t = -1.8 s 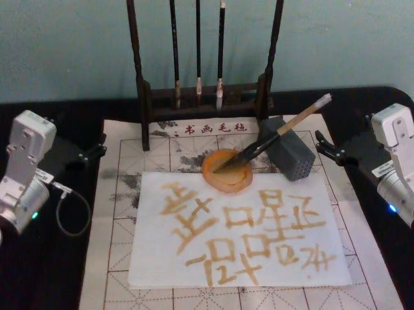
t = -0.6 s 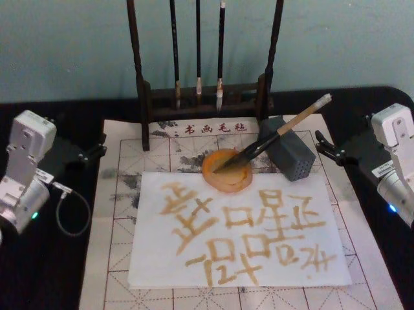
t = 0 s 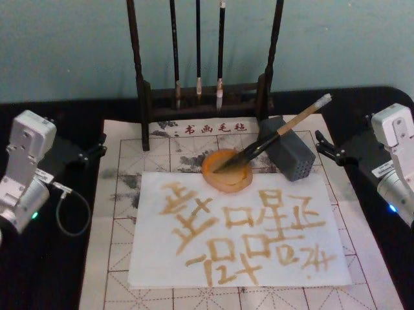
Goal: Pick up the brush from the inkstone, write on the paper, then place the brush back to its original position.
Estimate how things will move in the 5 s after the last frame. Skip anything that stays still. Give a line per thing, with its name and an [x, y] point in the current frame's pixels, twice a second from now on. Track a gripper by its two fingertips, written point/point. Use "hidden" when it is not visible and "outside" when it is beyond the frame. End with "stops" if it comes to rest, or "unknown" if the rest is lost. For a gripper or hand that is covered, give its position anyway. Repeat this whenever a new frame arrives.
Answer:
robot's right gripper: [319, 132]/[356, 111] [319, 132]/[356, 111] [319, 132]/[356, 111] [319, 131]/[357, 112] [310, 129]/[343, 123] [301, 115]/[328, 125] [294, 104]/[316, 121] [287, 99]/[307, 119] [287, 96]/[306, 119] stops

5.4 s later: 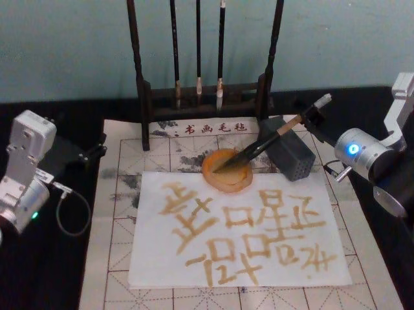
large calligraphy brush: [269, 139] [269, 138] [269, 137] [273, 120] [281, 112] [291, 112] [310, 133] [308, 152] [299, 158] [300, 170] [308, 179]
robot's right gripper: [290, 99]/[302, 115] [295, 105]/[299, 111] [296, 106]/[299, 110] [298, 87]/[301, 91] [302, 66]/[306, 68] [310, 72]/[315, 72] [326, 97]/[330, 94] [322, 121]/[327, 117] [306, 124]/[310, 119] [308, 138]/[313, 133] [317, 150]/[322, 144]

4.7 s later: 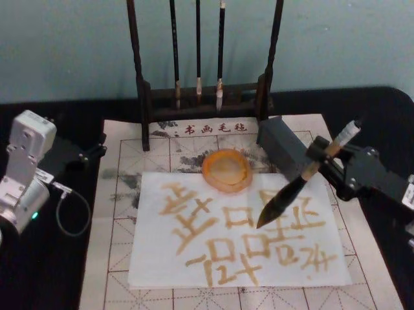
large calligraphy brush: [305, 176] [310, 180] [310, 181] [309, 188] [320, 217] [310, 225] [305, 225] [302, 225] [309, 225] [310, 234] [308, 238]
robot's right gripper: [312, 146]/[317, 140] [317, 150]/[322, 144] [317, 150]/[321, 144] [315, 159]/[319, 152] [322, 193]/[326, 184] [310, 204]/[313, 194] [304, 205]/[307, 196] [301, 205]/[304, 195] [307, 205]/[311, 196] [308, 216]/[312, 206] [306, 220]/[309, 209]

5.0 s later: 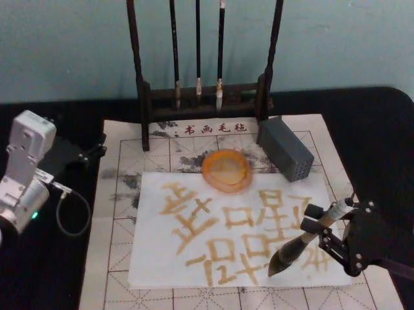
large calligraphy brush: [308, 238] [312, 235] [319, 239] [319, 244] [318, 226] [316, 201] [314, 176] [301, 144] [288, 122] [281, 121] [278, 128]
robot's right gripper: [306, 220]/[309, 209] [311, 215]/[315, 205] [318, 220]/[321, 210] [318, 228]/[321, 217] [312, 232]/[315, 221] [321, 206]/[324, 196] [331, 146]/[334, 139] [319, 99]/[323, 98] [312, 80]/[317, 81] [306, 88]/[311, 91] [301, 94]/[306, 96]

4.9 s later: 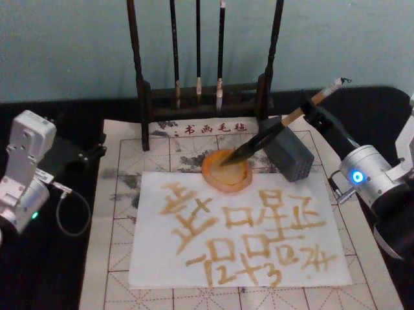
large calligraphy brush: [279, 127] [272, 132] [269, 135] [268, 136] stops
robot's right gripper: [303, 93]/[307, 96] [294, 98]/[299, 101] [293, 102]/[297, 105] [294, 103]/[298, 106] [293, 102]/[299, 106] [287, 97]/[303, 109] [284, 96]/[306, 112] [285, 90]/[306, 106] [280, 91]/[301, 107] [284, 94]/[306, 110] [294, 99]/[315, 116]

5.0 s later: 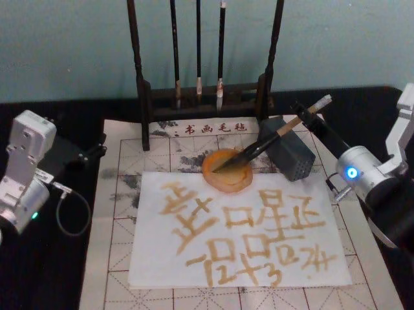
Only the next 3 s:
robot's right gripper: [294, 99]/[315, 116] [304, 118]/[326, 131] [286, 167]/[317, 156] [276, 195]/[307, 172] stops

